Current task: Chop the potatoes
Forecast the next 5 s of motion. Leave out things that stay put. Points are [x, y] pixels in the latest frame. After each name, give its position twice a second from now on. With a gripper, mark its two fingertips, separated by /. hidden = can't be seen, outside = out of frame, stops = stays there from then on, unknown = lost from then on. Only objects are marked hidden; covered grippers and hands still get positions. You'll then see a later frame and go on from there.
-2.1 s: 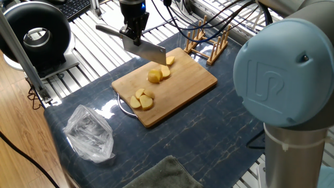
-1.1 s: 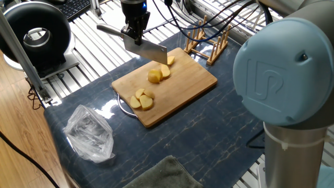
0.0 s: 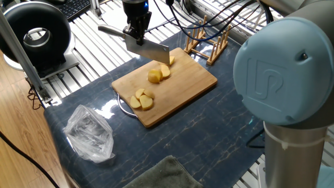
steel cleaver: [137, 45] [136, 46] [135, 46] [135, 46] [138, 41] [141, 40] [141, 40] [142, 40] [144, 40] [146, 39] [152, 41]
gripper: [140, 44]/[141, 44] [139, 46]/[139, 46] [138, 46]/[138, 46] [139, 45]/[139, 44] [142, 40]/[143, 40] [146, 39]/[146, 38] [146, 38]/[146, 38] [146, 40]/[146, 39] [147, 40]/[147, 40] [150, 39]/[150, 39] [156, 40]/[157, 40]

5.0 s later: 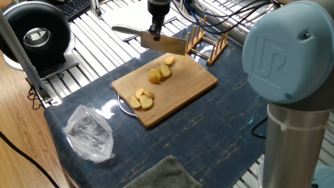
steel cleaver: [152, 41] [159, 43] [163, 45] [164, 47] [164, 48] [163, 48] stops
gripper: [156, 40]/[156, 40] [163, 43]/[163, 43] [167, 45]/[167, 45] [168, 47]/[168, 47] [167, 48]/[167, 47] [167, 48]/[167, 48] [166, 48]/[166, 48] [165, 48]/[166, 48] stops

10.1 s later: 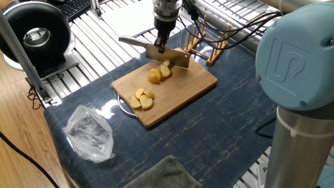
small potato piece: [166, 63] [166, 61] [170, 58] [172, 64] [174, 70] stops
thin potato wedge: hidden hidden hidden [172, 59] hidden hidden hidden hidden hidden hidden [181, 67]
gripper: [160, 52]/[160, 52] [160, 51]/[160, 51] [164, 45]/[164, 45] [164, 45]/[164, 45] [160, 49]/[160, 49] [155, 53]/[155, 53] [154, 54]/[154, 53] [156, 53]/[156, 53] [157, 51]/[157, 51] [155, 53]/[156, 52] [154, 53]/[155, 53]

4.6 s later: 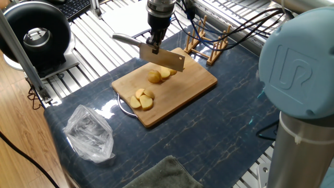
steel cleaver: [151, 53] [151, 53] [151, 52] [151, 51] [151, 50] [151, 49] [153, 48] [157, 47] [160, 49] [162, 50] [159, 52]
gripper: [155, 53]/[155, 53] [154, 53]/[154, 53] [154, 53]/[154, 53] [155, 51]/[155, 51] [155, 50]/[155, 50] [155, 50]/[155, 49] [157, 47]/[157, 47] [161, 47]/[161, 47] [164, 49]/[164, 49] [166, 50]/[166, 50] [163, 52]/[163, 52]

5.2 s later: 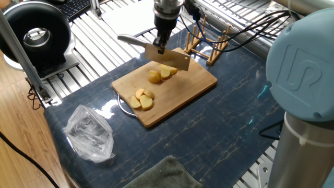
steel cleaver: [157, 53] [154, 54] [154, 52] [153, 50] [151, 51] [150, 50] [151, 48] [150, 48] [150, 49] [150, 50] [148, 51]
gripper: [161, 53]/[161, 53] [157, 54]/[157, 54] [157, 53]/[157, 52] [155, 50]/[155, 50] [153, 51]/[153, 51] [152, 50]/[153, 50] [153, 48]/[153, 48] [153, 48]/[153, 48] [153, 49]/[153, 49] [152, 51]/[152, 50] [150, 51]/[151, 51]

